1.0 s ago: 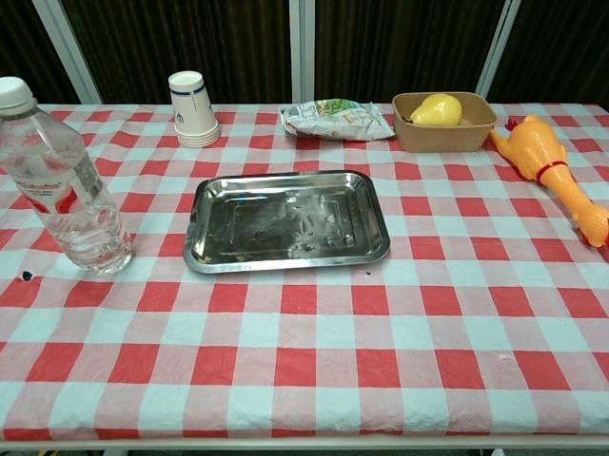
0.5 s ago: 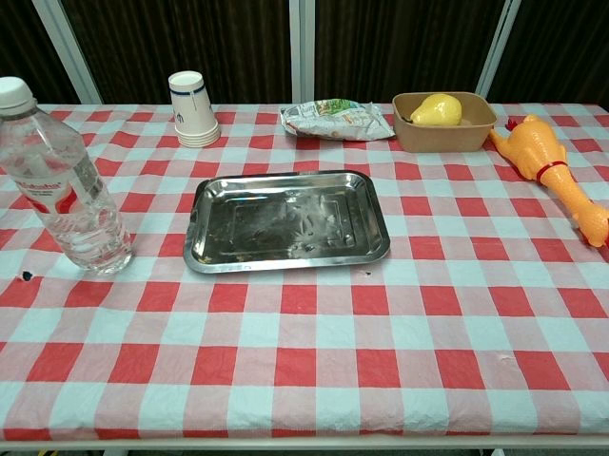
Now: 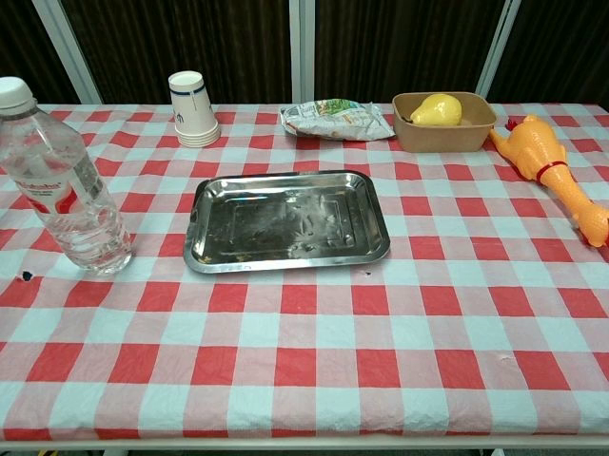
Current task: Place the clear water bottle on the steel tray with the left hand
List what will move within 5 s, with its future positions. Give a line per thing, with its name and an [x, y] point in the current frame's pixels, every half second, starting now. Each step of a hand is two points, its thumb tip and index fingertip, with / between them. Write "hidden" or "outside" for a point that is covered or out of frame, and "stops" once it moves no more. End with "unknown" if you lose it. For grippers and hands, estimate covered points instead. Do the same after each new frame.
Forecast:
clear water bottle: [62, 184] [62, 184] [65, 182] [63, 186] [69, 98] [69, 35] [75, 70] [120, 70] [99, 58] [160, 110] [215, 142]
left five-fingered robot hand: outside [50, 231]/[10, 155] [96, 211]/[53, 149] [101, 206]/[65, 158] [103, 111]/[67, 63] [104, 47]/[67, 10] [109, 81]/[76, 34] [156, 81]/[122, 30] [135, 71]/[101, 21] [196, 130]/[163, 71] [250, 167]/[219, 102]

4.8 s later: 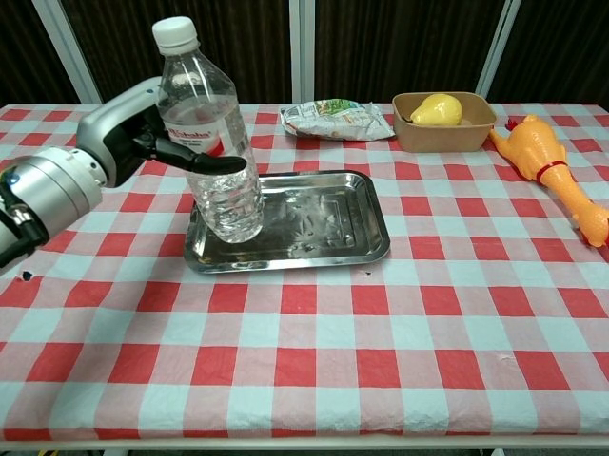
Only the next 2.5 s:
clear water bottle: [209, 140] [225, 146] [231, 147] stops
left five-fingered robot hand: [245, 164]/[213, 100] [257, 172]/[228, 106] [256, 168]/[226, 92] [229, 129]/[209, 52] [189, 73]/[185, 6] outside

